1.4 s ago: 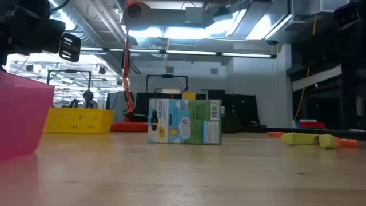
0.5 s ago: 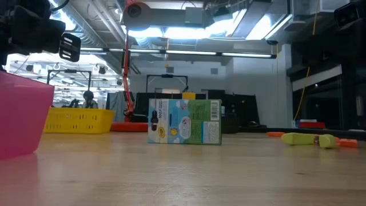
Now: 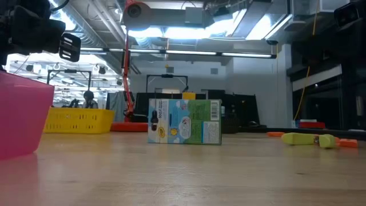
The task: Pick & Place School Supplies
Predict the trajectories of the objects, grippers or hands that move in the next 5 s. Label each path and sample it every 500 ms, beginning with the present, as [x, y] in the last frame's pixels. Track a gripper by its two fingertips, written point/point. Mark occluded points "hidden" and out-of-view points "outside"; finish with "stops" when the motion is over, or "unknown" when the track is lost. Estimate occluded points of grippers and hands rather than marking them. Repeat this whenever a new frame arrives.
robot's left gripper: [64, 25]/[64, 25] [64, 25]/[64, 25] [64, 25]/[64, 25] [69, 14]/[68, 14] outside outside outside outside [117, 1]/outside [132, 41]/[135, 44] [123, 54]/[121, 51]
robot's right gripper: [308, 33]/[293, 40] outside/[305, 3] outside outside outside outside outside outside outside outside [268, 16]/[263, 25]

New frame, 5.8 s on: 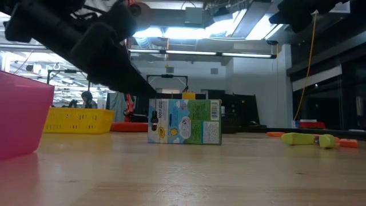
blue and green Crayola box: [185, 122] [184, 119] [182, 117] hidden hidden [16, 70] hidden hidden hidden hidden hidden
pink plastic bin: [23, 114] [23, 114] [23, 114] [23, 114] [23, 114] [26, 114] [32, 114] stops
robot's left gripper: [153, 97]/[154, 96] [154, 105]/[155, 104] [151, 96]/[151, 96] outside outside outside outside [138, 63]/[143, 59] [171, 68]/[181, 65] [178, 65]/[191, 68] [166, 80]/[185, 75]
robot's right gripper: [279, 3]/[271, 16] [280, 4]/[271, 16] [280, 2]/[271, 15] outside/[271, 10] outside/[266, 8] outside/[263, 11] outside/[262, 5] [267, 0]/[262, 13] [270, 2]/[264, 15] [279, 7]/[272, 19] [284, 15]/[278, 25]

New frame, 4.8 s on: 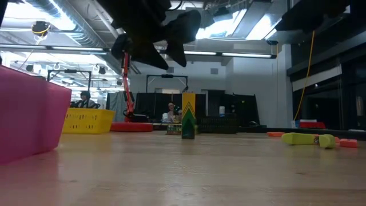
yellow crayon box with green chevron: [188, 116] [188, 116] [188, 116] [188, 116] [188, 116] [186, 114] [148, 84] [111, 54] [83, 32] hidden hidden
robot's left gripper: [168, 69]/[185, 66] [163, 86]/[179, 82] [157, 77]/[172, 71] [170, 88]/[187, 83] [174, 89]/[192, 84] [175, 98]/[193, 94] [185, 95]/[186, 95] [160, 48]/[160, 48] outside outside outside
robot's right gripper: [284, 14]/[277, 24] [284, 15]/[278, 25] [284, 15]/[278, 26] [286, 20]/[280, 30] [288, 24]/[282, 33] [288, 25]/[282, 34] [289, 26]/[283, 35] [294, 27]/[287, 36] [292, 13]/[286, 25] [289, 15]/[284, 26] [291, 25]/[286, 35]

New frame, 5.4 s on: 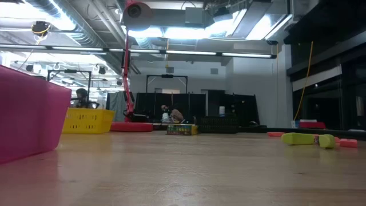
robot's left gripper: outside outside [72, 4]/outside [134, 70]/[144, 71] [166, 102]/[170, 101] [169, 105]/[172, 104] [166, 123]/[173, 121] [169, 124]/[174, 122] [169, 123]/[174, 122] [171, 131]/[176, 129] [176, 122]/[176, 122]
robot's right gripper: [290, 28]/[286, 37] [290, 29]/[285, 37] [289, 29]/[285, 37] [287, 29]/[284, 37] [289, 59]/[287, 66] [287, 51]/[284, 60] [282, 49]/[278, 57] stops

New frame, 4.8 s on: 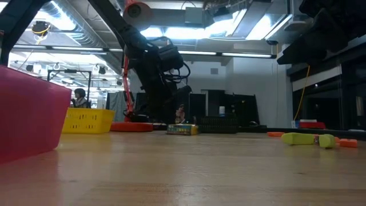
yellow crayon box with multicolored side: [182, 129] [175, 100] [130, 35] hidden hidden hidden hidden hidden hidden hidden hidden
robot's left gripper: [173, 130]/[173, 129] [173, 99]/[173, 99] [118, 8]/[118, 8] outside outside outside outside outside outside outside outside
robot's right gripper: [284, 49]/[279, 58] [286, 49]/[280, 59] [284, 45]/[278, 55] [280, 42]/[276, 53] [277, 44]/[274, 54] [268, 46]/[268, 55] stops

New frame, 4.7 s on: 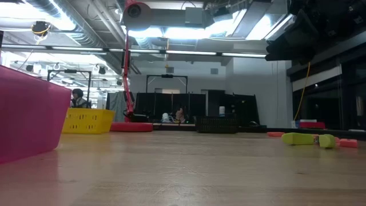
robot's left gripper: outside outside outside outside outside outside outside outside outside [214, 23]/[214, 21] [180, 94]/[178, 94]
robot's right gripper: [267, 46]/[266, 55] [268, 48]/[267, 56] [268, 49]/[267, 57] [268, 49]/[267, 57] [267, 48]/[267, 56] [267, 48]/[266, 55] [267, 48]/[266, 55] [270, 43]/[265, 50] [276, 30]/[266, 39] [332, 61]/[308, 77] [335, 105]/[323, 114]

